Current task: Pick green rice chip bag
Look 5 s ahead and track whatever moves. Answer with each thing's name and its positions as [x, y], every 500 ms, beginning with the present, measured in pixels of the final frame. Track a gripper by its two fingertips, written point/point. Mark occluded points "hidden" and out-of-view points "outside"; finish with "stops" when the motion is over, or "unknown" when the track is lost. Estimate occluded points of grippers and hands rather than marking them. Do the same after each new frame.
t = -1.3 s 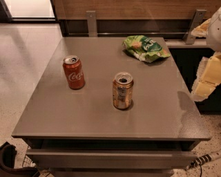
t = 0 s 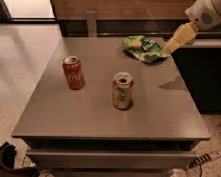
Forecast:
robot gripper: [166, 51]/[185, 12] [152, 46]/[168, 25] [141, 44]/[155, 31] [141, 45]/[154, 33] [139, 46]/[151, 35] [136, 48]/[147, 39] [136, 54]/[146, 44] [136, 53]/[145, 46] stops

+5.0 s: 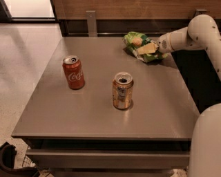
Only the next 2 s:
green rice chip bag: [145, 47] [145, 47] [145, 47] [147, 42] [155, 28]
robot gripper: [137, 52]/[144, 47] [137, 52]/[144, 47] [137, 52]/[144, 47] [139, 48]/[146, 42] [147, 35]/[154, 28]

